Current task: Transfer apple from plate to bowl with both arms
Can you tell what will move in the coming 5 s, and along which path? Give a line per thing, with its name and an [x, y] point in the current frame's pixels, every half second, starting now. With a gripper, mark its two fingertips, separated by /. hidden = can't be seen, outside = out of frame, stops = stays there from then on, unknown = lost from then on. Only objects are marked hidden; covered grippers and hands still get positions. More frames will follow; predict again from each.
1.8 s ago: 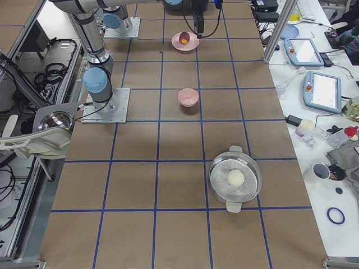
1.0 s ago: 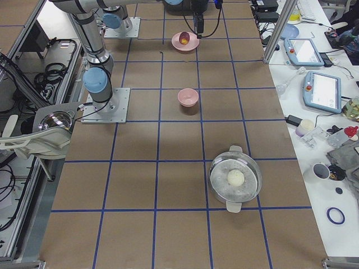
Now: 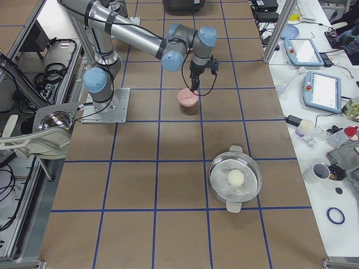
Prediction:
pink bowl: [188, 98] [189, 97] [189, 96] [190, 95] [189, 86] [188, 77] [187, 69] stops
left gripper: outside outside outside [188, 28]/[188, 23] [188, 31]/[188, 26] [188, 35]/[188, 30] [187, 38]/[187, 33] [187, 39]/[187, 34] [187, 40]/[187, 35] stops
right gripper: [194, 92]/[194, 87] [193, 96]/[193, 92] [193, 100]/[193, 97] [193, 102]/[193, 100] [192, 93]/[192, 90] [192, 84]/[192, 81] [192, 73]/[192, 70] [195, 60]/[195, 55] [198, 47]/[198, 43] [199, 41]/[199, 38] [198, 41]/[198, 38]

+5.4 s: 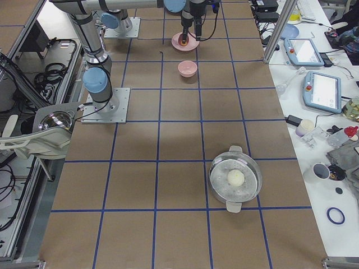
red-yellow apple: [183, 40] [187, 41] [189, 44] [188, 52] [189, 59] [189, 63] [189, 65] [189, 67] stops
left gripper: [184, 43]/[184, 38] [188, 44]/[188, 39] [190, 47]/[190, 42] [190, 54]/[190, 49] [191, 61]/[191, 56] [192, 65]/[192, 59] [193, 66]/[193, 61] [194, 68]/[194, 63] [197, 62]/[197, 56] [198, 50]/[197, 44] [197, 37]/[197, 32]

